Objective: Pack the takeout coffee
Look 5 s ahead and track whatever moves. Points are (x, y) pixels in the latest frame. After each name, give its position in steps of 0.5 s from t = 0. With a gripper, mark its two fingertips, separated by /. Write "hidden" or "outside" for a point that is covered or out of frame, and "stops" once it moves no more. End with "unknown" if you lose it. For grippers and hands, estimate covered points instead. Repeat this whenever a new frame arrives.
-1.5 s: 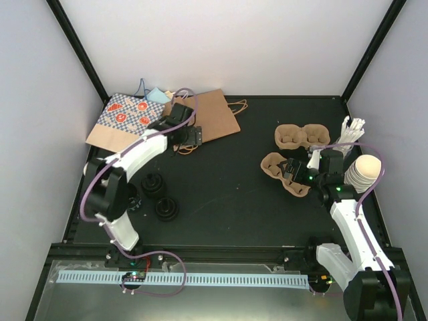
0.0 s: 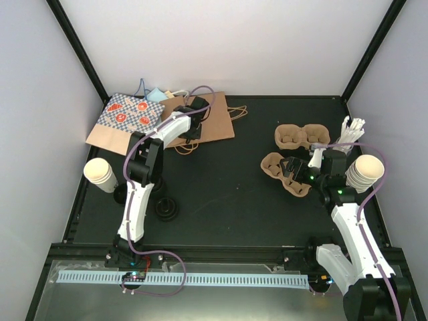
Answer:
brown paper bag: (197, 120) (198, 120) (198, 120) (199, 122) (202, 132) (203, 131) (209, 124) (217, 120) (224, 121) (226, 122) (222, 121)
robot's left gripper: (183, 134)/(188, 135) (178, 124)/(179, 124) (171, 127)/(172, 127) (165, 145)/(165, 145) (169, 161)/(170, 161) (170, 163)/(170, 163) (166, 155)/(166, 155) (172, 157)/(172, 157) (173, 160)/(173, 160) (173, 161)/(173, 161) (170, 161)/(170, 161)
robot's right gripper: (281, 161)/(301, 166) (281, 161)/(301, 166) (275, 159)/(294, 165) (269, 156)/(286, 160) (271, 153)/(287, 155) (272, 151)/(288, 154) (279, 150)/(298, 157) (278, 147)/(294, 153) (286, 134)/(300, 139) (284, 135)/(294, 135) (292, 138)/(306, 138)

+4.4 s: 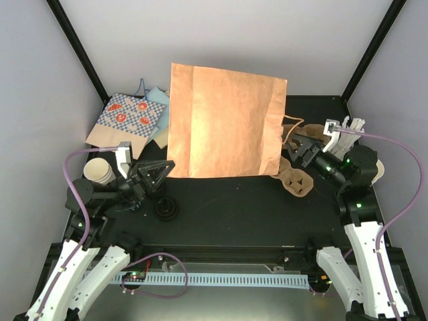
brown paper bag: (226, 122) (223, 122) (213, 119) (214, 118) (211, 118) (213, 118) (247, 136) (283, 156) (271, 163) (249, 169) (241, 174)
cardboard cup carrier: (287, 175) (287, 175) (287, 175) (287, 175) (287, 175) (287, 175) (298, 175) (309, 176) stops
robot's left gripper: (173, 161)/(173, 161) (171, 161)/(171, 161) (166, 160)/(166, 160) (166, 160)/(166, 160) (166, 160)/(166, 160) (166, 160)/(166, 160) (169, 153)/(173, 156) (156, 163)/(176, 161) (164, 160)/(182, 162) (194, 172)/(206, 171) (201, 170)/(210, 170)
robot's right gripper: (284, 135)/(294, 135) (289, 138)/(302, 137) (296, 145)/(315, 147) (282, 140)/(296, 142) (282, 128)/(291, 129) (286, 121)/(291, 123) (296, 114)/(296, 114) (285, 119)/(285, 119) (280, 109)/(280, 109) (249, 124)/(250, 124) (230, 148)/(231, 148)

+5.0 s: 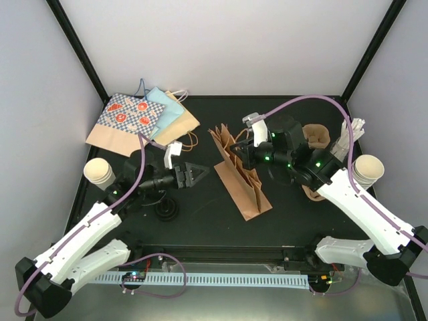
brown paper bag: (241, 174) (238, 177) (235, 181) (233, 182) (233, 181) (225, 180) (221, 175) (221, 173) (221, 173) (223, 173) (230, 174)
robot's left gripper: (200, 171)/(209, 170) (211, 162)/(216, 158) (215, 162)/(219, 157) (212, 164)/(214, 163) (215, 162)/(215, 162) (218, 150)/(218, 150) (220, 141)/(220, 141) (223, 143)/(223, 143) (224, 144)/(224, 144) (222, 144)/(225, 143) (204, 153)/(213, 153)
robot's right gripper: (231, 148)/(231, 147) (224, 158)/(225, 158) (219, 164)/(223, 160) (226, 164)/(234, 158) (234, 162)/(243, 155) (250, 172)/(262, 168) (256, 180)/(268, 175) (241, 154)/(253, 146) (218, 164)/(228, 152) (219, 156)/(220, 155) (230, 146)/(230, 146)

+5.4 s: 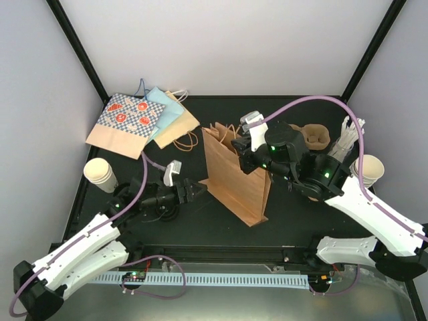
brown paper bag: (235, 175) (234, 174) (233, 174) (232, 173) (232, 173) (233, 175) (233, 174) (233, 174) (233, 175) (241, 170) (246, 165)
robot's left gripper: (196, 191)/(207, 187) (208, 199)/(218, 193) (216, 198)/(221, 194) (209, 211)/(216, 206) (210, 212)/(217, 208) (212, 208)/(217, 203) (215, 207)/(217, 204) (215, 207)/(218, 204) (217, 206)/(217, 206) (218, 205)/(218, 205) (218, 204)/(219, 203)
robot's right gripper: (233, 141)/(233, 141) (232, 143)/(232, 143) (231, 143)/(232, 143) (232, 143)/(232, 143) (232, 143)/(233, 143) (232, 144)/(233, 144) (232, 144)/(232, 144) (232, 145)/(232, 144) (233, 144)/(233, 144) (251, 133)/(251, 132) (253, 133)/(254, 132)

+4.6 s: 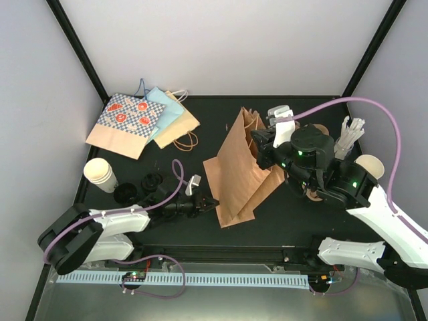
brown paper bag: (243, 169) (247, 164) (245, 181) (229, 187) (233, 192) (237, 194) (221, 195) (224, 186) (227, 179) (228, 176) (228, 175)
robot's left gripper: (218, 204)/(218, 204) (217, 206)/(219, 204) (213, 207)/(220, 203) (211, 182)/(222, 181) (217, 161)/(227, 165) (230, 167)/(242, 172) (224, 163)/(238, 169) (226, 166)/(226, 166) (219, 165)/(219, 165) (215, 164)/(215, 165) (214, 165)/(215, 165)
robot's right gripper: (253, 131)/(253, 131) (257, 130)/(257, 130) (251, 135)/(252, 134) (244, 148)/(245, 148) (240, 151)/(240, 151) (233, 153)/(234, 153) (230, 155)/(230, 154) (229, 156)/(232, 154) (246, 158)/(250, 154) (248, 170)/(251, 167) (233, 174)/(233, 174)

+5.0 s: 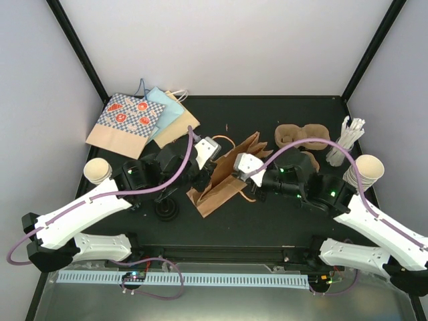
brown paper bag: (228, 175) (226, 176) (228, 188) (229, 196) (228, 193) (228, 194) (227, 193) (227, 192) (227, 192) (228, 192) (233, 196)
robot's left gripper: (214, 165)/(215, 165) (213, 165)/(213, 165) (210, 164)/(211, 165) (208, 159)/(209, 159) (219, 169)/(220, 170) (222, 174)/(222, 175) (220, 170)/(220, 170) (221, 168)/(222, 169) (216, 169)/(216, 169) (220, 172)/(221, 172) (226, 167)/(227, 167)
robot's right gripper: (233, 174)/(233, 174) (232, 179)/(232, 179) (241, 203)/(241, 203) (242, 224)/(242, 224) (235, 198)/(235, 198) (228, 189)/(228, 189) (225, 190)/(225, 189) (223, 182)/(223, 181) (230, 178)/(230, 178) (228, 180)/(228, 180) (228, 189)/(228, 189)

